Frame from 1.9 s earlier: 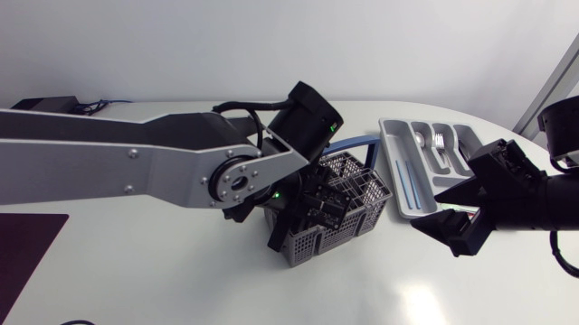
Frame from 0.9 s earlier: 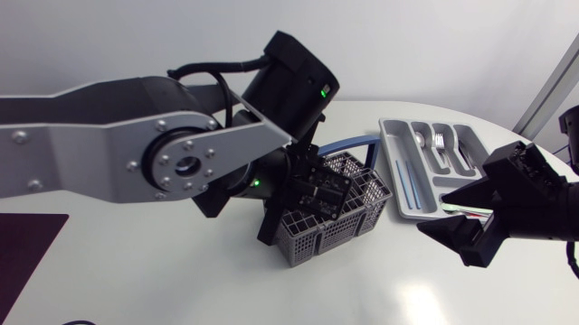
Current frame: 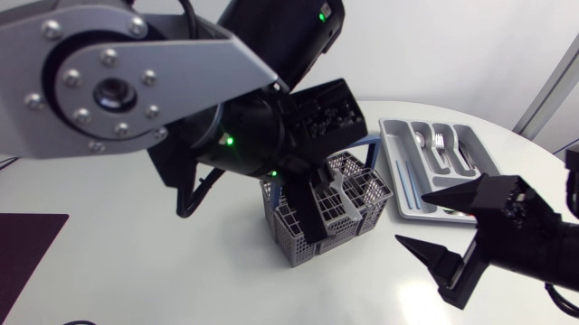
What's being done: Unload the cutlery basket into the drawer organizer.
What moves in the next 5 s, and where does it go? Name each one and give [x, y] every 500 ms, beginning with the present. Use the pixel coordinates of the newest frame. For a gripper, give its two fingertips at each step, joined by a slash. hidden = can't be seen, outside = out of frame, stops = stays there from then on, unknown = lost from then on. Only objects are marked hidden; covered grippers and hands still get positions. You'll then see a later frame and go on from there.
white plastic spoon: [344, 196] [350, 193] [351, 185] [349, 181] [350, 183] [356, 188] [410, 188] [475, 186] [473, 200] [472, 210] [472, 210]
robot's left gripper: [328, 184]/[329, 186] [325, 175]/[326, 176] [328, 172]/[329, 173] [325, 172]/[326, 172] [325, 176]/[327, 177] [307, 148]/[333, 157] [263, 118]/[295, 126] [235, 141]/[264, 151] [221, 155]/[251, 165] [221, 167]/[251, 179] [232, 200]/[259, 220]
robot's right gripper: [393, 241]/[421, 200] [356, 227]/[383, 183] [337, 197]/[355, 172] [338, 186]/[347, 175] [338, 186]/[341, 181] [341, 199]/[344, 195] [414, 189]/[416, 185] [459, 192]/[460, 188] [468, 211]/[468, 208] [467, 213]/[469, 193] [408, 189]/[417, 162]

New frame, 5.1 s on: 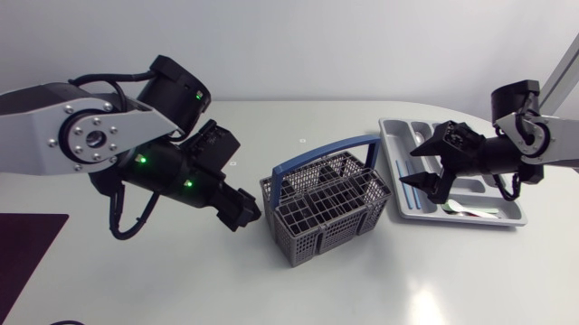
grey cutlery basket with blue handle: [326, 201] [321, 202] [309, 196] [297, 189] [292, 187] stops
robot's left gripper: [235, 206]/[261, 227] [242, 211]/[266, 231] [219, 186]/[243, 200] [213, 177]/[236, 191] [213, 156]/[237, 173] [229, 187]/[252, 204] [214, 153]/[240, 173] [151, 139]/[186, 158] [119, 146]/[159, 166] [95, 153]/[140, 172] [78, 158]/[128, 175]
robot's right gripper: [398, 182]/[410, 156] [374, 188]/[388, 164] [354, 194]/[370, 168] [348, 194]/[365, 169] [351, 169]/[374, 140] [340, 195]/[361, 170] [350, 173]/[375, 143] [392, 164]/[427, 134] [418, 177]/[459, 145] [440, 186]/[488, 157] [449, 193]/[502, 171]

